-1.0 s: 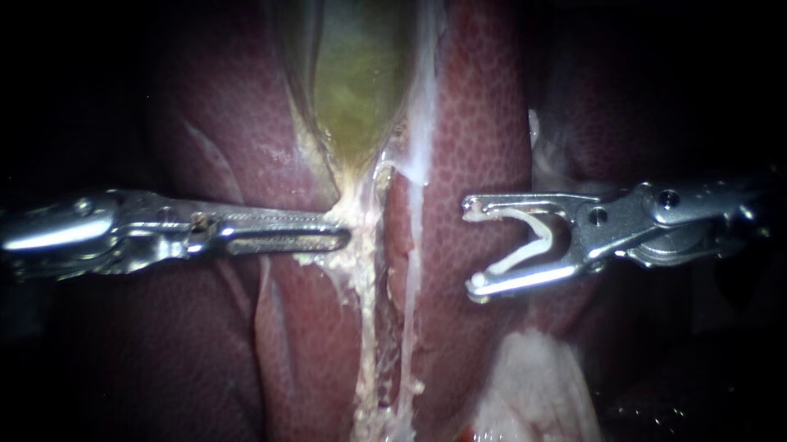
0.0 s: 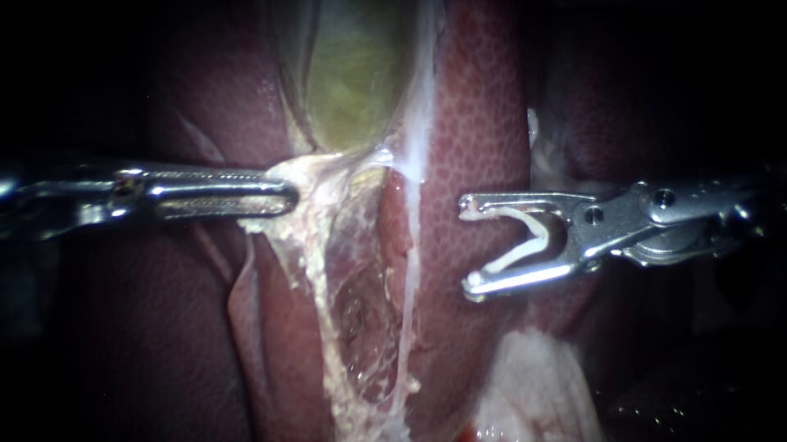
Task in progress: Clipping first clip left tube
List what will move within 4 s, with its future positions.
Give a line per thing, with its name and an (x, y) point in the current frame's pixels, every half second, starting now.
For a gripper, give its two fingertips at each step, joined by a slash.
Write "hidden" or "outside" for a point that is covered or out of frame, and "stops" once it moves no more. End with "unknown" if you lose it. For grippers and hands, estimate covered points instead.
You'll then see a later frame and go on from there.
white surgical clip: (513, 238) (468, 263) (423, 292) (379, 323) (366, 340) (354, 356) (337, 383) (328, 387) (325, 376)
right gripper: (461, 204)/(465, 291) (421, 229)/(421, 312) (380, 261)/(378, 338) (339, 293)/(336, 365) (332, 310)/(325, 381) (324, 327)/(313, 397) (295, 357)/(301, 426) (284, 367)/(294, 427) (280, 356)/(290, 414)

